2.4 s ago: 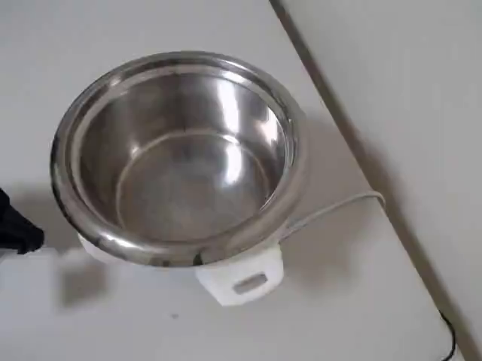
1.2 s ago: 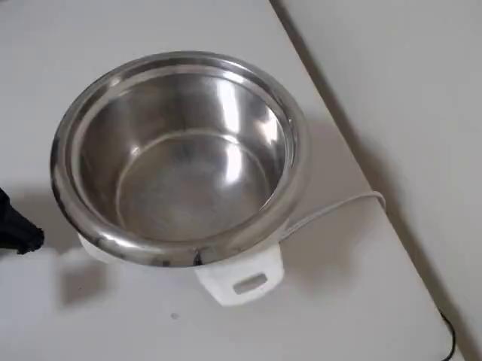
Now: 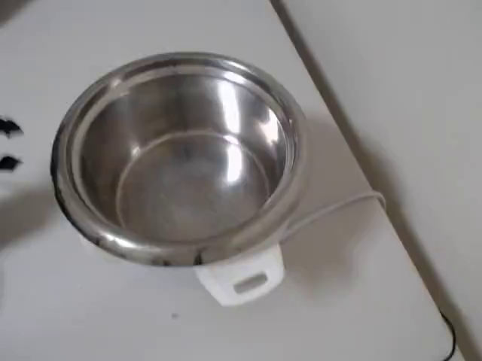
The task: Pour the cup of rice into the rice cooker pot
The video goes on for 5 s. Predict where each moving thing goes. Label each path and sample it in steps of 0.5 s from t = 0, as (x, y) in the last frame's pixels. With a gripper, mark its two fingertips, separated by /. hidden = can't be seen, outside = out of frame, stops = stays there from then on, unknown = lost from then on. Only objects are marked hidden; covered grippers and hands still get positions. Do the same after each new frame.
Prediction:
black robot gripper: (22, 131)/(20, 162) (50, 130)/(54, 162) (78, 129)/(87, 162) (105, 128)/(120, 162) (121, 119)/(144, 154) (131, 115)/(155, 148) (140, 112)/(163, 144) (142, 109)/(164, 139) (143, 107)/(164, 135) (136, 73)/(163, 97) (126, 31)/(162, 50)

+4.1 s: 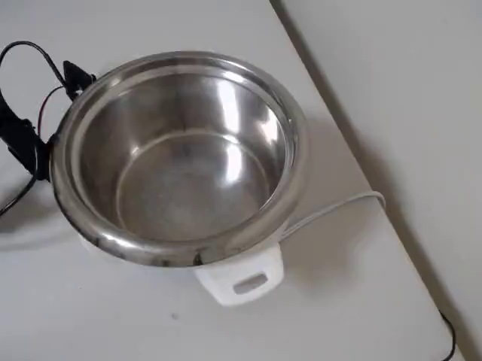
clear plastic cup: hidden hidden (136, 18) (143, 22) (156, 28) (168, 34) (171, 44) (155, 47) (118, 36) (81, 25) (73, 53)
black robot gripper: (143, 107)/(164, 134) (134, 65)/(163, 87) (124, 23)/(162, 41) (127, 5)/(165, 32) (137, 3)/(171, 48) (148, 1)/(177, 64) (166, 32)/(187, 54) (161, 55)/(180, 37) (114, 33)/(144, 36) (68, 12)/(107, 34) (56, 35)/(97, 64)

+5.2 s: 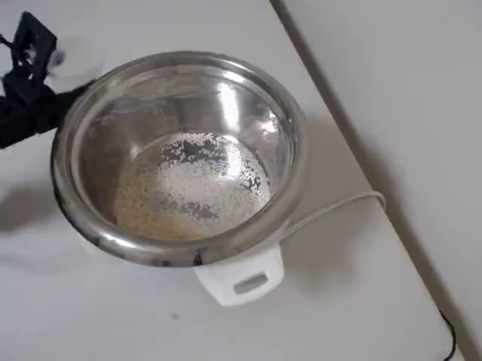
black robot gripper: (60, 57)/(99, 84) (87, 91)/(122, 118) (114, 124)/(145, 152) (119, 133)/(151, 165) (114, 129)/(148, 166) (111, 126)/(147, 166) (91, 111)/(130, 161) (84, 103)/(121, 164) (86, 98)/(118, 173) (76, 92)/(106, 173) (60, 99)/(88, 175)

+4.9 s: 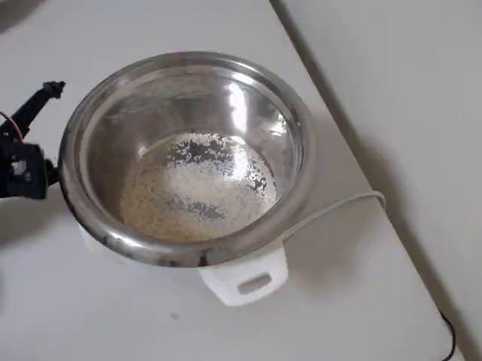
black robot gripper: (62, 86)/(92, 168) (55, 148)/(72, 202) (49, 209)/(52, 236) (45, 247)/(40, 258) (43, 250)/(38, 261) (42, 254)/(36, 265) (41, 251)/(35, 262) stops

